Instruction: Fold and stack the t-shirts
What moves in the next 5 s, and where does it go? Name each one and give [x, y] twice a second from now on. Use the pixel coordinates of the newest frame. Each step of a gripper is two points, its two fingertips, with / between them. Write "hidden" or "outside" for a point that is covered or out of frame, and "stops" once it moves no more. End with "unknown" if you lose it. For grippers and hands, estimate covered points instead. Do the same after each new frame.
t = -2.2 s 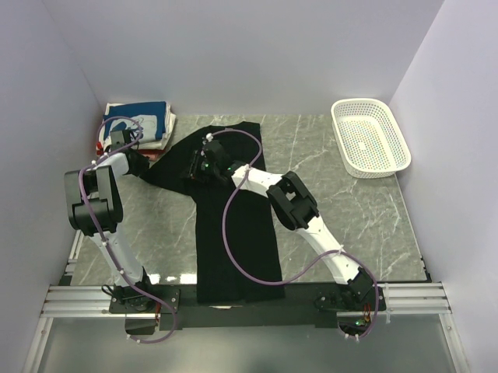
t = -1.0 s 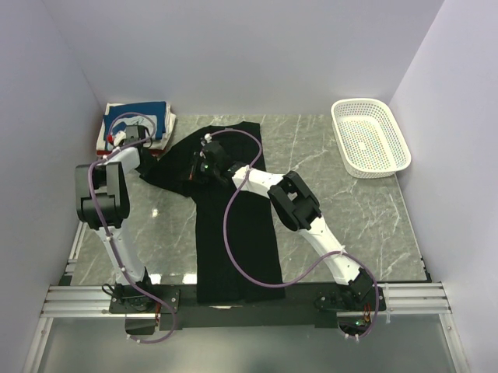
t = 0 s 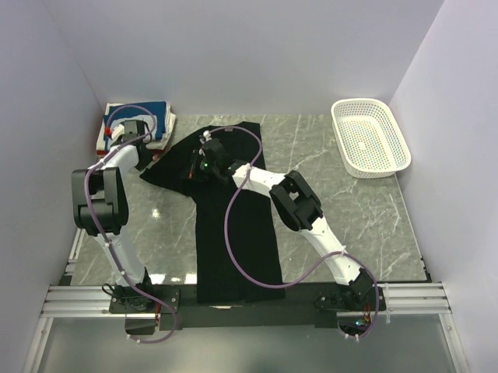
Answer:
black t-shirt: [227, 205] [227, 205] [227, 205] [227, 205] [227, 205] [227, 205] [228, 206] [231, 209] [234, 212] stops
robot's left gripper: [145, 164]/[145, 164] [153, 161]/[158, 157] [156, 171]/[163, 167] [153, 173]/[161, 168] [153, 174]/[160, 169] [157, 173]/[157, 173] [158, 157]/[158, 157] [176, 128]/[176, 128] [210, 131]/[210, 131] [230, 136]/[230, 136] [238, 143]/[238, 143]
robot's right gripper: [180, 177]/[180, 177] [178, 172]/[178, 172] [178, 175]/[178, 175] [178, 178]/[178, 178] [178, 178]/[178, 178] [179, 181]/[179, 181] [186, 182]/[186, 182] [196, 163]/[196, 163] [223, 166]/[223, 166] [239, 173]/[239, 173] [244, 178]/[244, 178]

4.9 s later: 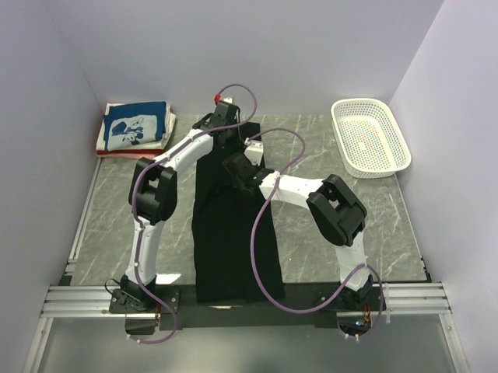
robot's left gripper: [237, 143]/[237, 143] [239, 146]/[246, 145] [226, 134]/[235, 131] [224, 216]/[230, 216] [234, 266]/[244, 268] [233, 280]/[241, 282] [234, 286]/[240, 287] [234, 289]/[234, 289] [233, 296]/[233, 296] stops
robot's right gripper: [244, 178]/[244, 178] [252, 188]/[256, 189] [249, 175]/[254, 177] [238, 168]/[243, 170] [229, 187]/[234, 188] [228, 186]/[233, 187] [229, 187]/[233, 188] [229, 189]/[233, 190] [229, 189]/[233, 190] [230, 191]/[236, 192] [224, 193]/[231, 194]

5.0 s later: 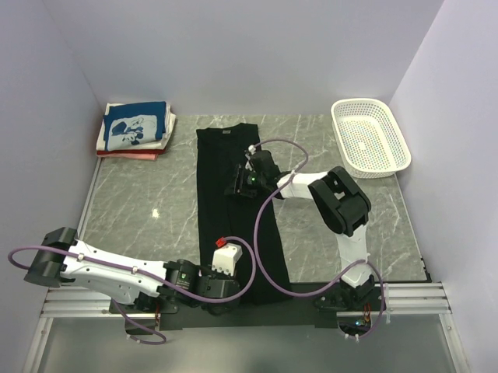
robot's left gripper: [233, 296]/[233, 296] [230, 296]/[230, 296] [232, 296]/[232, 296] [237, 296]/[237, 296] [245, 298]/[245, 299] [254, 294]/[256, 295] [248, 284]/[259, 288] [202, 281]/[207, 280] [203, 298]/[209, 296] [212, 303]/[219, 301] [216, 303]/[220, 302]
robot's right gripper: [224, 193]/[231, 195] [226, 189]/[228, 190] [229, 188]/[229, 188] [230, 186]/[230, 186] [231, 185]/[231, 185] [232, 185]/[232, 185] [229, 178]/[238, 181] [268, 223]/[278, 225] [291, 260]/[300, 263] [293, 282]/[301, 285] [291, 297]/[298, 299]

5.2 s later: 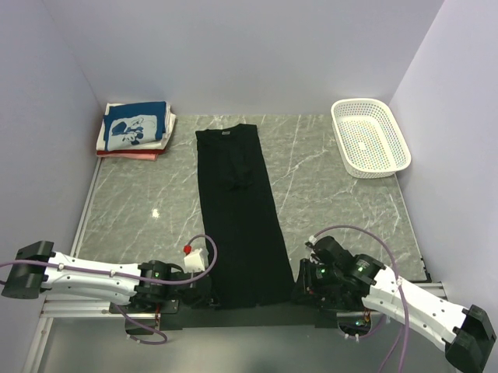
black t-shirt: [241, 219] [240, 212] [237, 195] [235, 187] [235, 185] [234, 184] [234, 184] [234, 184] [234, 184] [234, 184] [238, 191]
robot's left gripper: [217, 303]/[219, 303] [221, 290]/[222, 290] [215, 233]/[215, 233] [204, 207]/[205, 207] [205, 195]/[206, 195] [194, 188]/[207, 180] [210, 207]/[212, 206] [210, 225]/[215, 222] [199, 240]/[206, 234] [203, 239]/[209, 234] [206, 240]/[206, 240]
robot's right gripper: [291, 298]/[296, 299] [286, 281]/[286, 281] [268, 216]/[268, 216] [258, 191]/[258, 191] [264, 182]/[264, 182] [262, 171]/[270, 175] [265, 206]/[273, 209] [271, 220]/[279, 223] [270, 224]/[279, 228] [272, 225]/[275, 227] [276, 232]/[276, 232]

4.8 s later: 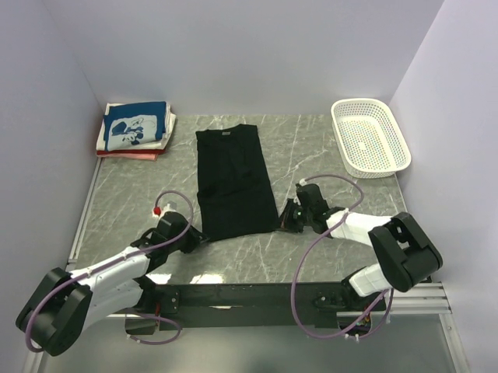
black t-shirt: [235, 185] [245, 202] [248, 212] [249, 213] [249, 213] [249, 213] [249, 213] [249, 213] [249, 213] [249, 211] [249, 203]
robot's left gripper: [207, 238]/[207, 238] [208, 249]/[208, 249] [209, 266]/[213, 264] [218, 242]/[218, 242] [215, 210]/[215, 210] [213, 206]/[213, 206] [199, 213]/[205, 210] [205, 260]/[212, 257] [209, 273]/[216, 269] [217, 270]/[217, 270] [222, 243]/[222, 243]
robot's right gripper: [274, 227]/[274, 227] [283, 248]/[283, 248] [288, 262]/[289, 263] [291, 253]/[297, 254] [290, 250]/[296, 252] [290, 252]/[296, 254] [289, 263]/[297, 265] [289, 263]/[294, 265] [289, 262]/[293, 264] [290, 263]/[290, 263] [293, 246]/[293, 246]

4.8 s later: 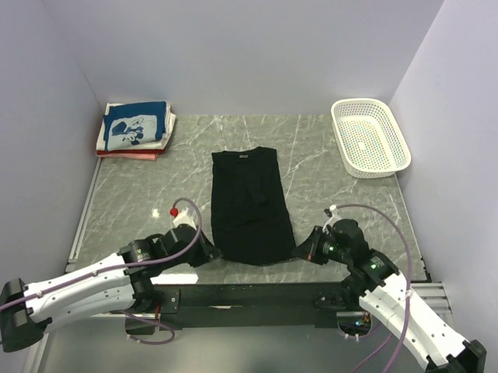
black t-shirt: [250, 208] [248, 192] [248, 184] [247, 180] stops
robot's left gripper: [221, 253]/[221, 253] [212, 201]/[212, 201] [215, 154]/[215, 154] [203, 153]/[214, 145] [209, 155]/[219, 149] [220, 158]/[227, 154] [214, 154]/[224, 148] [228, 186]/[237, 181] [225, 196]/[234, 191] [201, 178]/[216, 171] [214, 180]/[225, 175]
robot's right gripper: [292, 253]/[292, 253] [291, 218]/[291, 218] [285, 157]/[285, 157] [278, 153]/[286, 158] [273, 166]/[280, 169] [267, 176]/[271, 179] [268, 174]/[273, 177] [258, 171]/[263, 174] [249, 194]/[254, 196] [251, 186]/[256, 188] [262, 182]/[269, 185]

